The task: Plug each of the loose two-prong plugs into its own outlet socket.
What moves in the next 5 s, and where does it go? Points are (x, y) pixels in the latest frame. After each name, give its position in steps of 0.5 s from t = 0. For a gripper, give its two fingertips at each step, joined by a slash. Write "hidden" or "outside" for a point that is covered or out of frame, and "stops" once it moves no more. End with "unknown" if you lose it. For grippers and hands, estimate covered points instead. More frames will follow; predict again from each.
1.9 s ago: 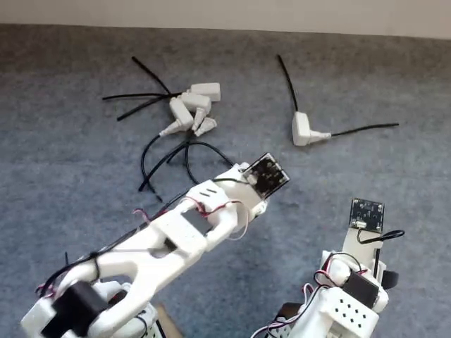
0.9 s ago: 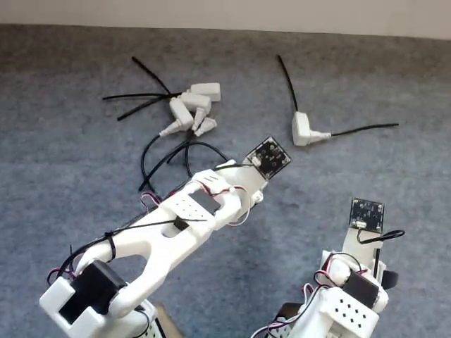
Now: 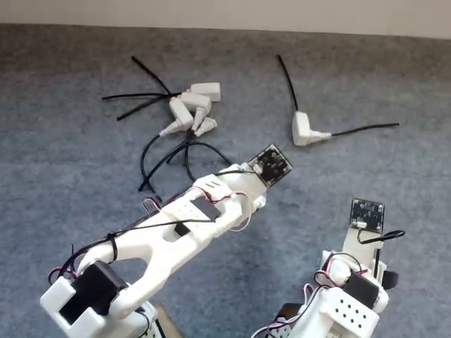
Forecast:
white outlet socket: hidden hidden (249, 177) (249, 178) (247, 180) hidden hidden hidden hidden (242, 192) (242, 192)
left gripper: (259, 176)/(237, 192) (257, 175)/(237, 189) (257, 171)/(240, 185) (257, 172)/(239, 186) (255, 175)/(237, 189) (252, 180)/(234, 194) (248, 184)/(230, 199) (241, 193)/(224, 205) (234, 202)/(217, 212) (222, 201)/(206, 208) (193, 178)/(183, 176)
right gripper: (350, 243)/(357, 244) (350, 243)/(357, 244) (350, 243)/(357, 244) (350, 243)/(357, 244) (350, 243)/(357, 244) (350, 243)/(357, 244) (350, 243)/(357, 244) (350, 243)/(357, 244) (350, 243)/(357, 244) (347, 241)/(355, 241) (324, 229)/(339, 225)

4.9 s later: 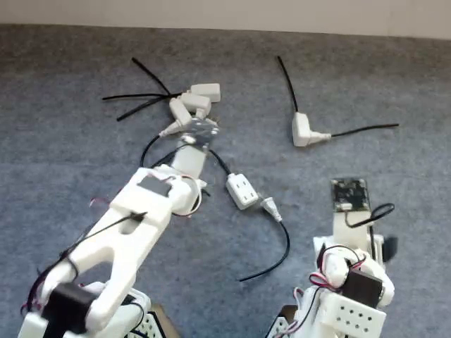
left gripper: (195, 181)/(184, 179) (185, 166)/(180, 165) (185, 167)/(180, 166) (185, 166)/(180, 165) (185, 166)/(180, 165) (185, 166)/(180, 165) (185, 166)/(180, 165) (199, 159)/(194, 158) (221, 137)/(216, 136) (246, 148)/(241, 147) (258, 158)/(254, 156)
right gripper: (336, 231)/(349, 230) (277, 220)/(298, 208) (263, 218)/(283, 202) (264, 215)/(283, 202) (267, 213)/(278, 204) (270, 203)/(281, 196) (277, 174)/(289, 168) (282, 175)/(294, 169) (283, 195)/(295, 187) (272, 206)/(282, 197) (270, 217)/(281, 208)

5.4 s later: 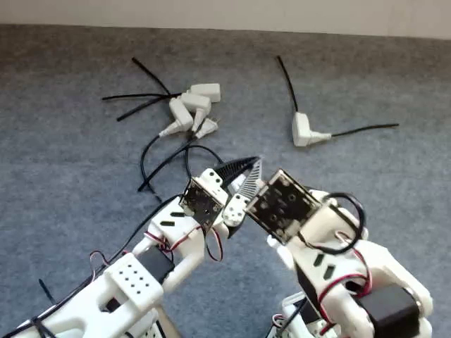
left gripper: (261, 159)/(257, 157) (257, 157)/(253, 155) (254, 154)/(250, 152) (253, 155)/(249, 153) (256, 161)/(252, 160) stops
right gripper: (276, 230)/(287, 220) (273, 220)/(284, 211) (270, 211)/(281, 201) (268, 209)/(278, 200) (266, 220)/(277, 211) (282, 212)/(292, 203) (264, 215)/(275, 206) (266, 209)/(277, 200) (265, 221)/(275, 212) (277, 219)/(288, 210) (269, 213)/(280, 204)

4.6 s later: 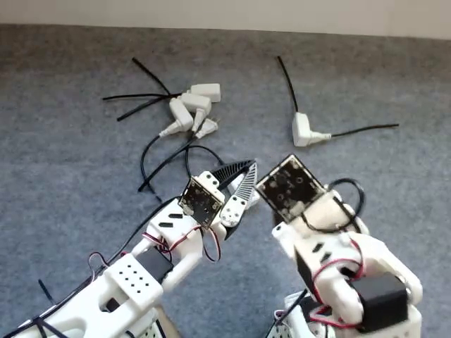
left gripper: (256, 163)/(253, 161) (254, 160)/(250, 158) (254, 160)/(250, 158) (255, 161)/(252, 159) (256, 162)/(252, 160) (252, 160)/(248, 158) (249, 157)/(245, 155) (250, 159)/(246, 157) (253, 162)/(248, 160) (261, 172)/(257, 170) (252, 164)/(246, 162)
right gripper: (280, 218)/(291, 208) (266, 212)/(277, 203) (260, 210)/(271, 201) (259, 210)/(269, 201) (258, 210)/(269, 200) (259, 208)/(270, 199) (260, 207)/(270, 198) (260, 207)/(271, 198) (259, 208)/(271, 197) (262, 211)/(282, 197) (281, 203)/(306, 191)

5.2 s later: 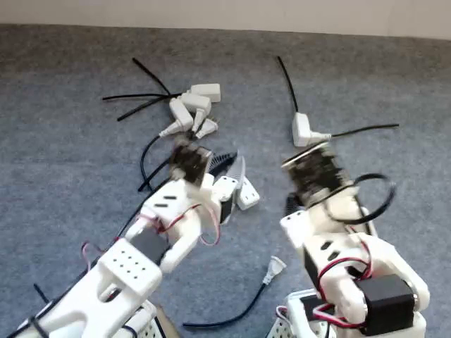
left gripper: (242, 155)/(236, 153) (248, 192)/(243, 190) (250, 223)/(244, 221) (229, 226)/(223, 224) (208, 230)/(203, 227) (206, 227)/(202, 225) (208, 230)/(203, 227) (208, 229)/(203, 227) (208, 229)/(203, 227) (208, 229)/(203, 227) (208, 225)/(203, 223)
right gripper: (292, 196)/(318, 187) (297, 212)/(322, 205) (299, 227)/(321, 223) (284, 241)/(301, 238) (268, 255)/(282, 252) (270, 256)/(283, 253) (268, 256)/(283, 253) (269, 257)/(283, 254) (271, 261)/(286, 257) (272, 265)/(291, 259) (272, 255)/(294, 249)

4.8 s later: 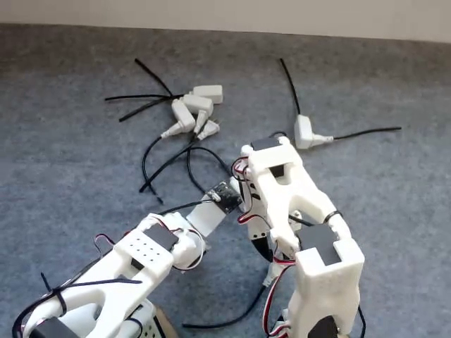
white two-prong plug: (274, 270) (274, 270) (274, 270) (274, 270) (274, 270) (270, 269) (267, 270) (266, 264) (266, 253) (257, 255) (247, 261)
left gripper: (206, 227)/(202, 225) (210, 223)/(204, 220) (225, 220)/(220, 217) (154, 173)/(148, 172) (119, 179)/(113, 179) stops
right gripper: (271, 263)/(293, 256) (272, 244)/(295, 239) (325, 220)/(347, 225) (295, 240)/(319, 240) (283, 269)/(304, 261) (276, 270)/(296, 260) (269, 273)/(287, 261) (268, 258)/(282, 248) (269, 233)/(281, 226) (269, 226)/(283, 221) (259, 237)/(277, 234)

